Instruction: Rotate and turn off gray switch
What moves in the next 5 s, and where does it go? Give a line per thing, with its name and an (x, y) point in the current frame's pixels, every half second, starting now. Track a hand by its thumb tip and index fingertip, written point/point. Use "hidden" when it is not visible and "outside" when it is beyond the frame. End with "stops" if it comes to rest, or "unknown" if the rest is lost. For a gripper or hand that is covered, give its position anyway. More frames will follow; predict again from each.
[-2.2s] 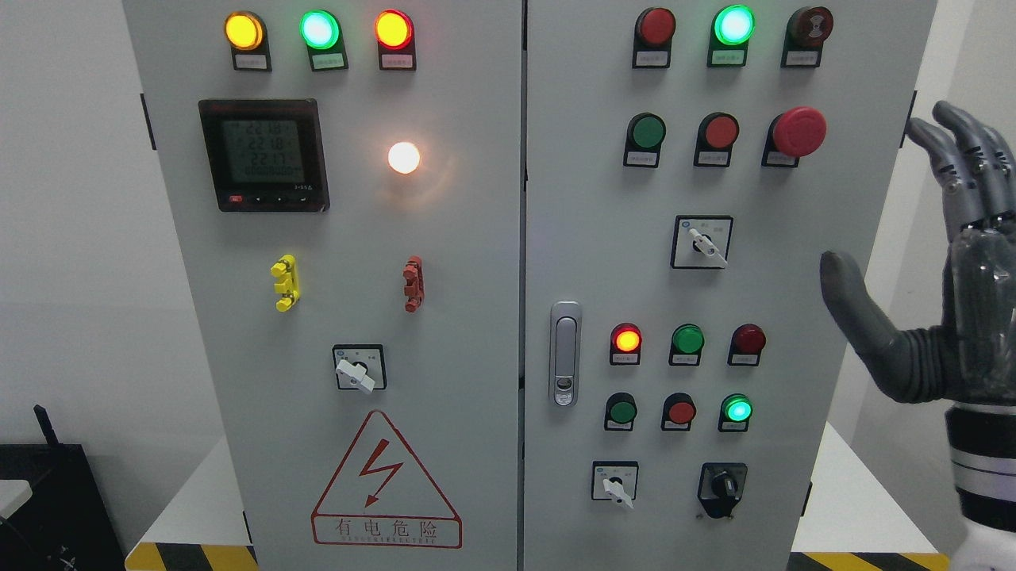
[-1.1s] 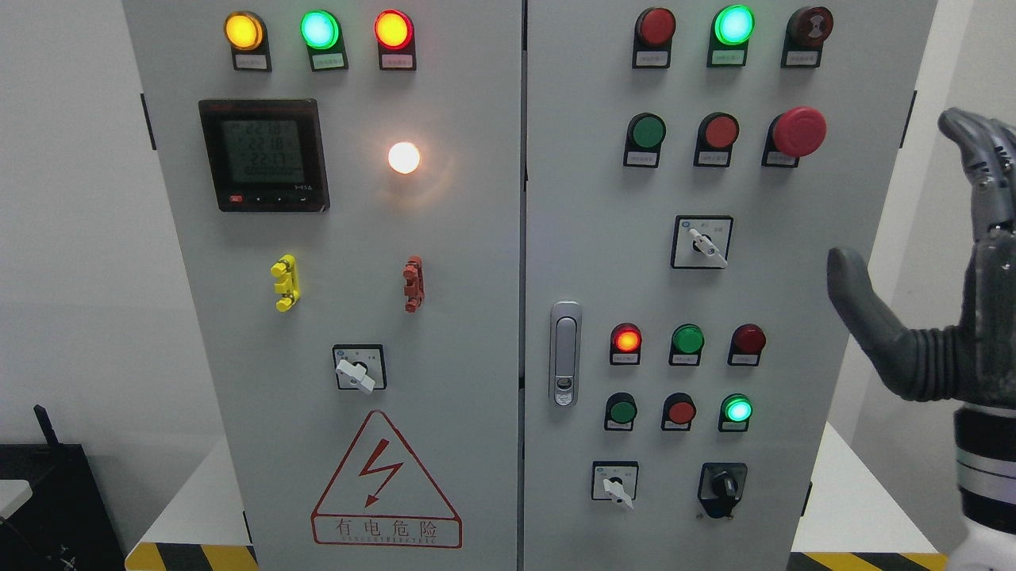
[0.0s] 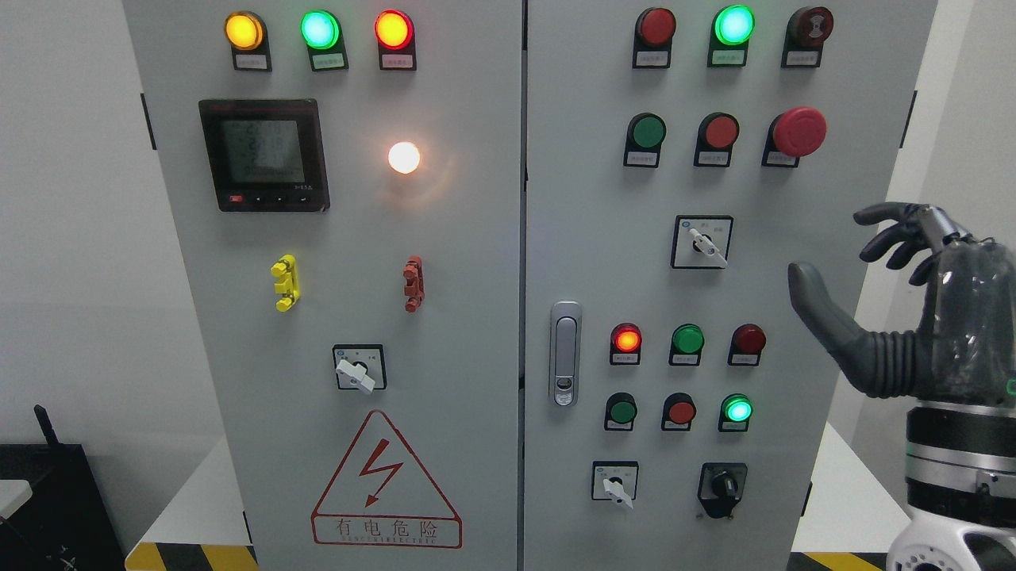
gray five-fingered robot hand: (800, 268)/(857, 217) (776, 273)/(827, 243) (749, 275)/(799, 249) (721, 278)/(770, 255) (712, 269)/(761, 253) (704, 260)/(751, 251) (699, 257)/(745, 250) (697, 255)/(741, 250) stops

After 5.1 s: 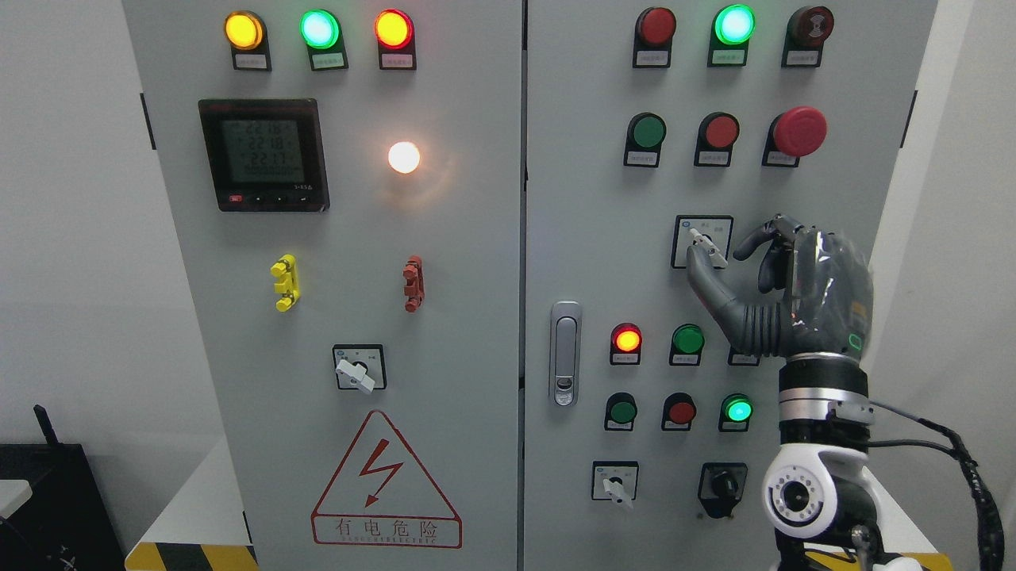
gray five-fingered robot hand: (695, 247)/(735, 255) (689, 246)/(730, 253) (682, 245)/(723, 251) (679, 243)/(720, 252) (679, 243)/(718, 253) (679, 243)/(716, 254) stops

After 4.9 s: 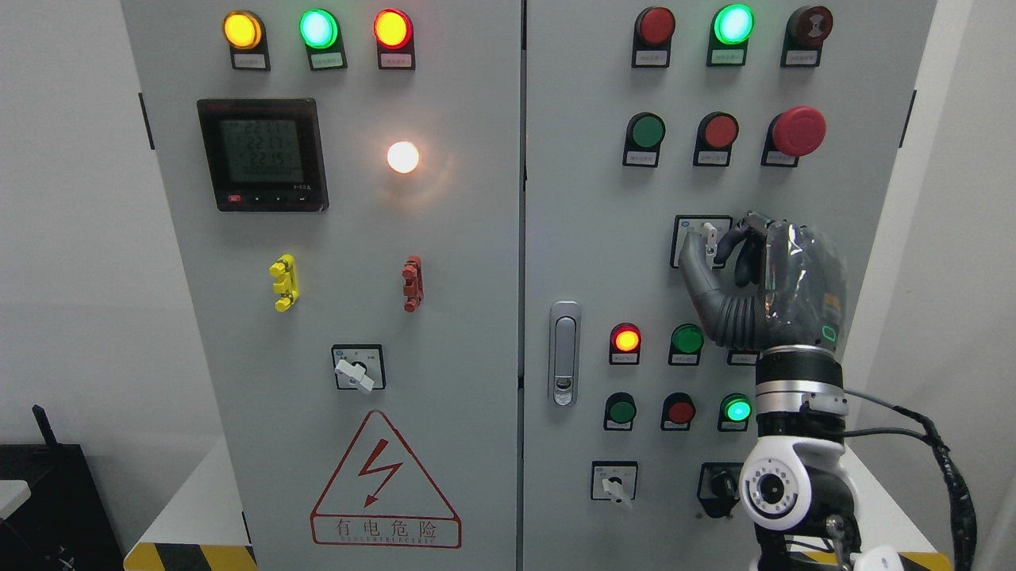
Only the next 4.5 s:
gray five-fingered robot hand: (692, 236)/(716, 262) (691, 239)/(716, 262) (703, 234)/(732, 255) (710, 233)/(740, 254) (697, 257)/(730, 258) (681, 311)/(715, 274) (702, 347)/(740, 288) (725, 361)/(777, 249) (733, 370)/(794, 248) (735, 373)/(797, 249)

